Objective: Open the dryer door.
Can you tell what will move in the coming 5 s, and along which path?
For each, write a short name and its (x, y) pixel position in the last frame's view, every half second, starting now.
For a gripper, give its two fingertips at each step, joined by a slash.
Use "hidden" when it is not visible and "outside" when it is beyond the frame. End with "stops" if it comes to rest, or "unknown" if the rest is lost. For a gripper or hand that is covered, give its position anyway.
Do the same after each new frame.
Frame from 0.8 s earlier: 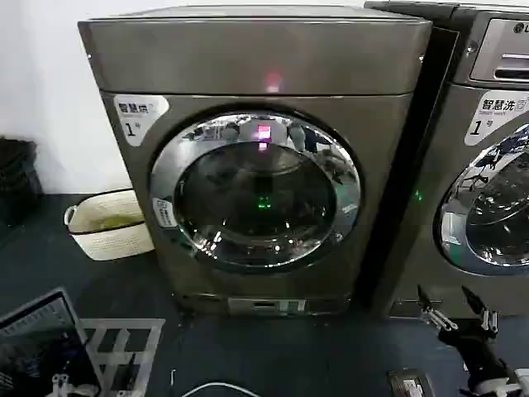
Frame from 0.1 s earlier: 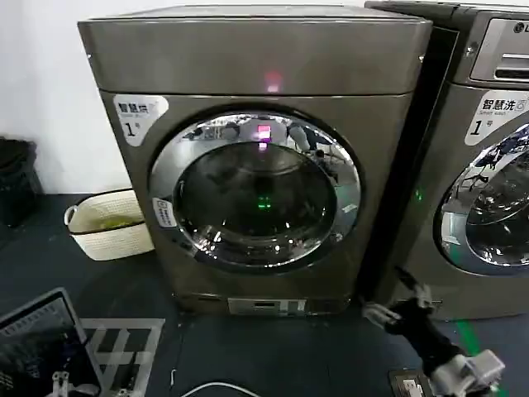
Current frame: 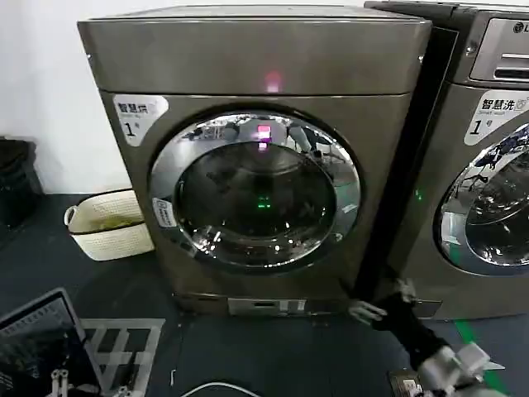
round chrome-rimmed dryer door: (255, 192) (255, 192) (255, 192) (255, 192) (255, 192) (255, 192) (247, 197) (248, 224) (254, 248) (270, 268) (294, 283)
robot's left gripper: (100, 337)/(142, 351) (101, 339)/(144, 352) (95, 339)/(139, 352) (92, 339)/(137, 351) (85, 340)/(130, 351) (82, 341)/(127, 351) (77, 338)/(124, 347) (4, 291)/(61, 293) (54, 238)/(100, 247) (152, 223)/(184, 241) (236, 226)/(261, 249)
robot's right gripper: (320, 268)/(351, 248) (264, 249)/(289, 226) (224, 232)/(247, 207) (194, 222)/(218, 198) (168, 219)/(191, 195) (147, 229)/(169, 204) (130, 258)/(148, 227) (154, 321)/(160, 277) (226, 377)/(217, 324) (339, 295)/(360, 254) outside

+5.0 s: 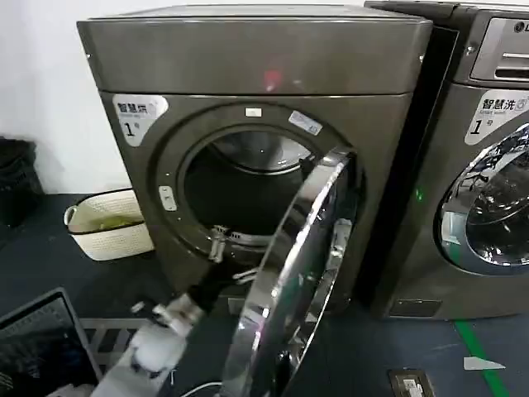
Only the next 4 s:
round chrome-rimmed dryer door: (294, 283) (395, 285) (465, 228) (464, 233) (464, 238) stops
robot's left gripper: (236, 226)/(261, 249) (307, 224)/(330, 252) (370, 232)/(391, 264) (390, 231)/(411, 265) (378, 251)/(393, 287) (277, 294)/(271, 318) (131, 274)/(106, 281) (40, 305)/(5, 312) (28, 311)/outside

